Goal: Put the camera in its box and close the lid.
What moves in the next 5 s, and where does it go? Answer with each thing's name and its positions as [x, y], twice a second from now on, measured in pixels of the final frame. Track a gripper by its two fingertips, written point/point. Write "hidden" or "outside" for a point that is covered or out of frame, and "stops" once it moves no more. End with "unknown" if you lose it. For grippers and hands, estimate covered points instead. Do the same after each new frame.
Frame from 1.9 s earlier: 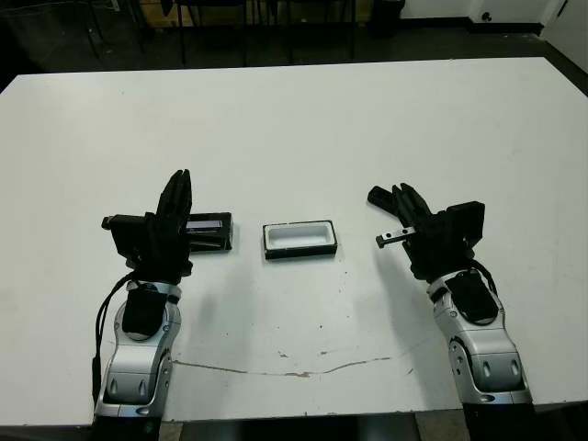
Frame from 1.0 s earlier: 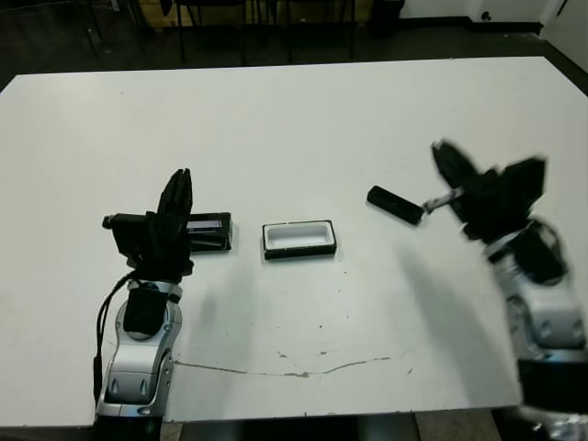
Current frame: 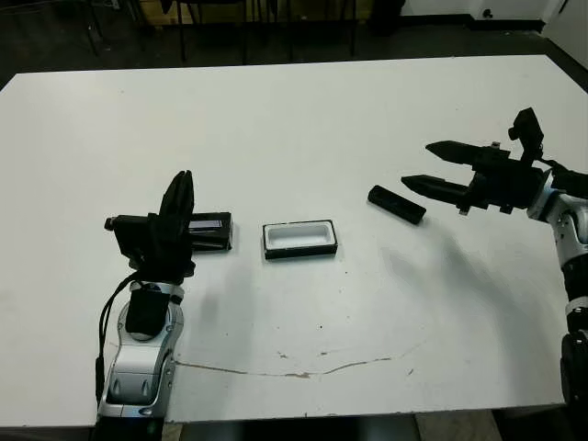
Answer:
black pocket camera: [396, 205] [396, 205] [396, 205] [396, 205] [396, 205] [396, 205] [395, 205] [393, 209] [401, 183] [373, 133] [332, 188]
right gripper: [401, 179]/[425, 147] [395, 194]/[423, 158] [391, 208]/[422, 169] [388, 214]/[423, 180] [384, 218]/[419, 188] [387, 211]/[419, 186] [392, 213]/[410, 198] [396, 221]/[404, 208] [403, 196]/[412, 185] [381, 153]/[388, 133] [346, 201]/[344, 179]

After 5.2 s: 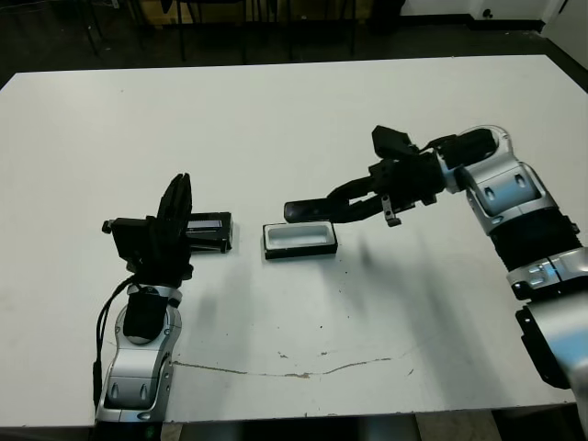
black pocket camera: [316, 210] [311, 222] [309, 229] [304, 234] [297, 235] stops
right gripper: [332, 220]/[327, 198] [325, 231]/[322, 209] [323, 237]/[319, 215] [321, 243]/[316, 220] [311, 243]/[308, 221] [310, 219]/[306, 186] [338, 165]/[365, 103] [332, 160]/[366, 110] [324, 178]/[338, 159] [323, 202]/[327, 194] [323, 218]/[326, 210]

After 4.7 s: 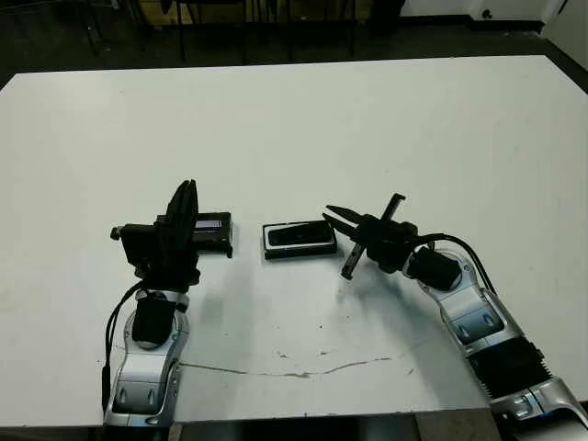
black box lid: [191, 232] [191, 232] [191, 232] [191, 232] [191, 232] [191, 234] [190, 240] [189, 246] [189, 251] stops
left gripper: [186, 181]/[193, 180] [187, 181]/[194, 180] [187, 181]/[194, 180] [184, 184]/[191, 186] [181, 188]/[188, 193] [178, 194]/[184, 201] [171, 213]/[177, 221] [164, 230]/[169, 238] [154, 236]/[159, 244] [134, 222]/[139, 229] [110, 139]/[119, 146]
right gripper: [322, 214]/[326, 206] [323, 221]/[326, 213] [325, 222]/[328, 214] [364, 189]/[369, 181] [403, 155]/[409, 148] [434, 130]/[441, 122] [429, 136]/[437, 128] [425, 141]/[434, 134] [425, 143]/[433, 136] [425, 147]/[433, 139] [424, 150]/[432, 143]

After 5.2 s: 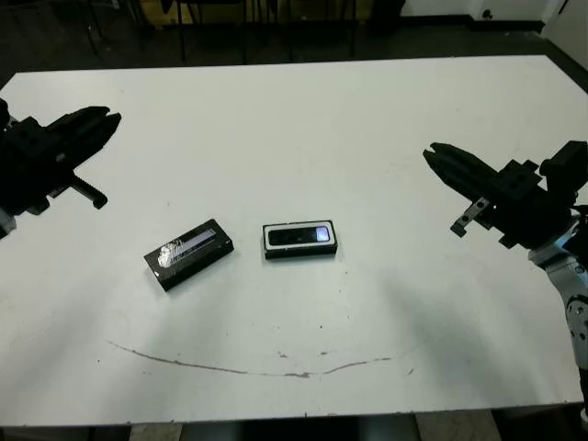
black box lid: [188, 255] [188, 255] [188, 255] [188, 255] [188, 255] [188, 255] [188, 255] [189, 255] [190, 248] [206, 197] [249, 186]
left gripper: [109, 109]/[120, 116] [150, 161]/[180, 189] [171, 188]/[202, 233] [178, 209]/[205, 258] [174, 221]/[198, 266] [180, 230]/[209, 275] [172, 233]/[207, 275] [174, 241]/[204, 276] [174, 239]/[198, 269] [186, 188]/[211, 221] [229, 176]/[249, 209]
right gripper: [424, 151]/[431, 143] [424, 151]/[432, 143] [422, 153]/[430, 146] [420, 156]/[427, 150] [420, 159]/[427, 152] [419, 162]/[426, 154] [419, 162]/[426, 155] [419, 164]/[426, 157] [420, 166]/[426, 158] [418, 169]/[426, 162] [419, 171]/[426, 164]

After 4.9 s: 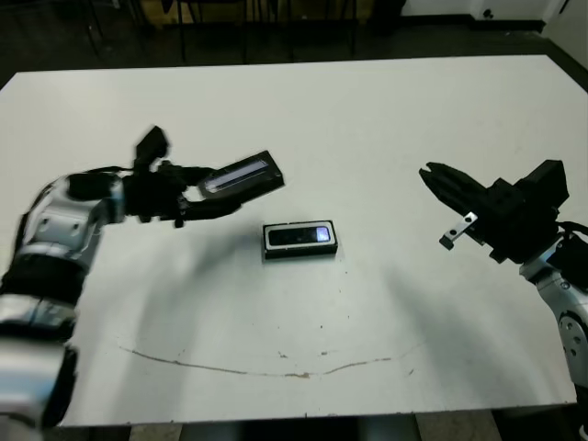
black box lid: [241, 180] [281, 210] [280, 225] [284, 231] [295, 234] [306, 235] [310, 237] [301, 237] stops
left gripper: [220, 171]/[242, 204] [262, 197]/[277, 230] [264, 210]/[275, 246] [266, 218]/[277, 253] [277, 220]/[288, 256] [288, 220]/[297, 257] [291, 220]/[300, 258] [293, 221]/[291, 265] [233, 217]/[235, 271] [253, 206]/[257, 240] [273, 194]/[279, 208]
right gripper: [419, 170]/[426, 164] [419, 173]/[426, 165] [417, 177]/[424, 171] [416, 180]/[424, 174] [416, 181]/[424, 175] [416, 182]/[423, 175] [414, 182]/[422, 175] [413, 184]/[421, 177] [414, 181]/[422, 175] [411, 181]/[419, 175] [408, 180]/[415, 175]

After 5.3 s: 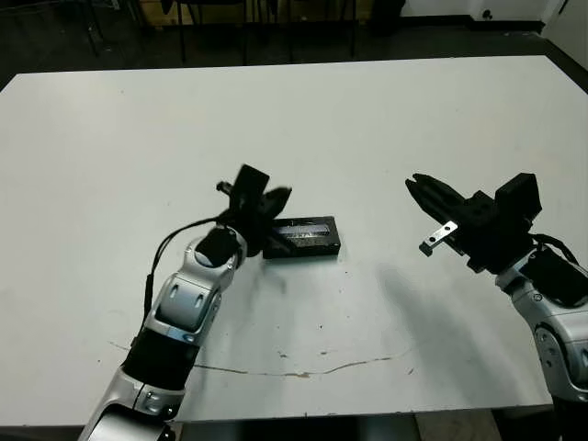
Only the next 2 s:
left gripper: [285, 187]/[292, 189] [288, 205]/[296, 209] [286, 211]/[292, 214] [226, 188]/[233, 191] [147, 148]/[155, 149]

